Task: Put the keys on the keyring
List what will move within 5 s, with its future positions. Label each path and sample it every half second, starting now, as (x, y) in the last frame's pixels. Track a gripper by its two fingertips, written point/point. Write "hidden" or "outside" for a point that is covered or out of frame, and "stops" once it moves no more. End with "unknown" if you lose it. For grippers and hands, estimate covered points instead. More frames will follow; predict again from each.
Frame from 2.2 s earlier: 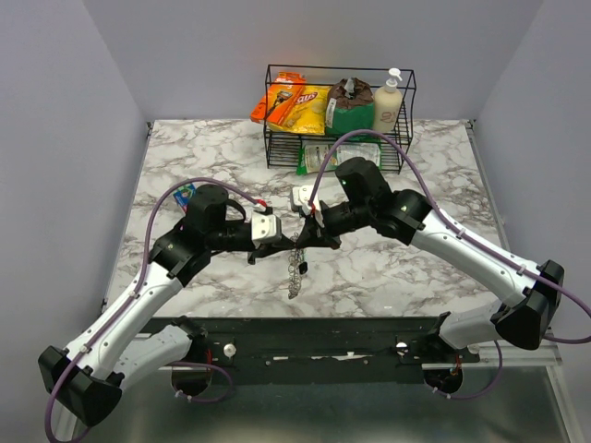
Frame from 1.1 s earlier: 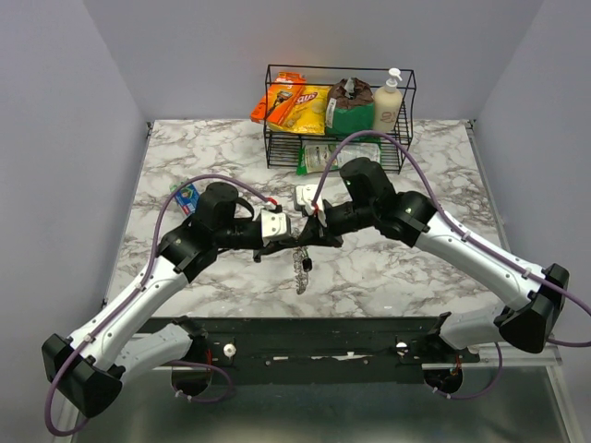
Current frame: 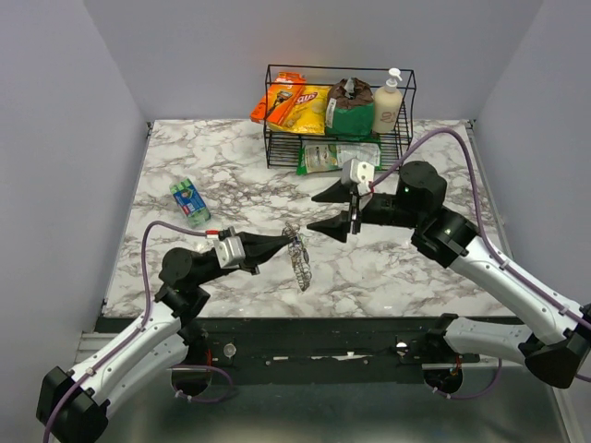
metal disc with keyrings: (297, 256) (295, 260) (297, 261) (298, 261) (298, 260) (297, 260) (297, 261) (298, 264) (299, 270) stops
green-tagged key: (304, 253) (305, 258) (306, 258) (305, 258) (307, 258) (307, 258) (305, 255) (305, 260) (306, 265) stops
robot's left gripper: (293, 237)/(293, 237) (291, 240)/(291, 240) (292, 242)/(292, 242) (294, 241)/(294, 241) (294, 240)/(294, 240) (294, 240)/(294, 240) (295, 242)/(295, 242) (294, 244)/(294, 244) (297, 250)/(297, 250) stops
robot's right gripper: (307, 226)/(311, 200) (303, 239)/(300, 215) (302, 241)/(299, 228) (297, 240)/(296, 237) (301, 240)/(300, 232) (300, 236)/(300, 236) (297, 240)/(297, 239) (306, 249)/(303, 225) (308, 250)/(304, 223) (303, 252)/(299, 235) (301, 249)/(301, 247)

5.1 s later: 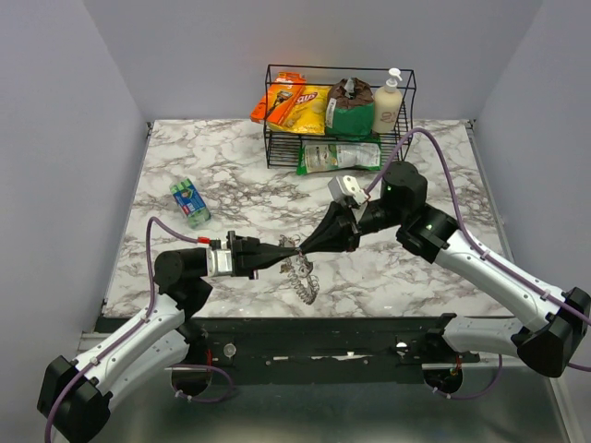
metal disc with keyrings: (299, 269) (298, 267) (299, 268) (301, 271) (301, 271) (301, 271) (301, 272) (299, 268) (297, 261) (297, 255) (293, 257)
green-tagged key: (307, 265) (307, 263) (307, 262) (306, 263) (307, 264) (308, 263) (310, 262) (308, 258) (305, 252) (304, 247) (301, 244)
robot's left gripper: (298, 251)/(298, 251) (298, 249)/(298, 249) (297, 244)/(298, 253) (298, 235)/(300, 250) (300, 239)/(301, 251) (301, 244)/(302, 253) (303, 249)/(303, 249) (303, 249)/(303, 249) (298, 238)/(298, 238) (295, 230)/(295, 230) (292, 230)/(292, 230)
robot's right gripper: (301, 249)/(301, 248) (300, 247)/(300, 247) (299, 247)/(299, 247) (299, 246)/(299, 246) (302, 247)/(302, 247) (303, 250)/(303, 250) (304, 250)/(304, 250) (304, 253)/(304, 248) (303, 251)/(303, 229) (306, 239)/(308, 215) (298, 225)/(300, 216)

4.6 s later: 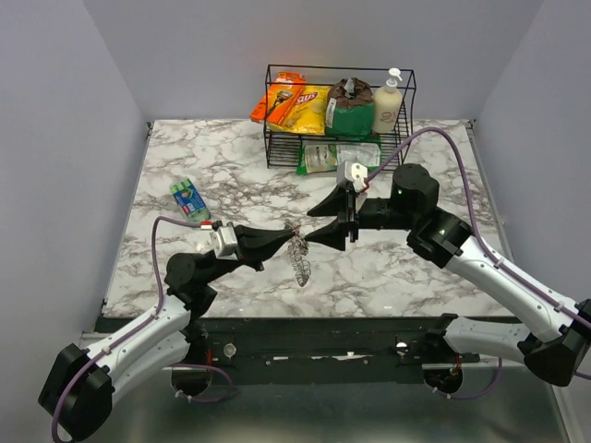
robot's right gripper: (305, 236)/(307, 214) (298, 224)/(298, 218) (300, 226)/(301, 216) (301, 241)/(299, 226) (300, 240)/(300, 234) (300, 236)/(300, 236) (300, 236)/(300, 236) (302, 235)/(302, 235) (301, 239)/(301, 239) (302, 244)/(302, 240) (312, 248)/(321, 214)

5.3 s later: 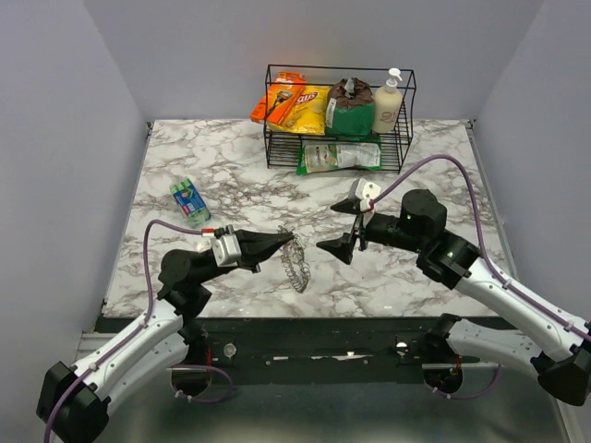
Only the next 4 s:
metal disc with keyrings: (294, 259) (307, 242) (319, 223) (319, 226) (318, 246) (319, 255) stops
green-tagged key: (299, 251) (312, 234) (324, 216) (324, 223) (318, 248) (316, 262) stops
red-tagged key: hidden (298, 230) hidden (310, 220) (309, 232) (306, 248) stops
yellow-tagged key: hidden (296, 242) hidden (303, 217) (304, 220) stops
robot's left gripper: (293, 234)/(293, 234) (306, 219)/(306, 219) (325, 188)/(325, 188) (323, 213)/(323, 213) (302, 253)/(302, 253) (292, 256)/(311, 274) (292, 204)/(318, 225) (259, 194)/(292, 204) (265, 205)/(296, 215)
robot's right gripper: (317, 242)/(330, 208) (324, 237)/(340, 205) (323, 238)/(340, 207) (324, 243)/(340, 213) (323, 247)/(340, 217) (324, 252)/(339, 223) (325, 251)/(341, 222) (325, 251)/(341, 222) (320, 253)/(336, 225)

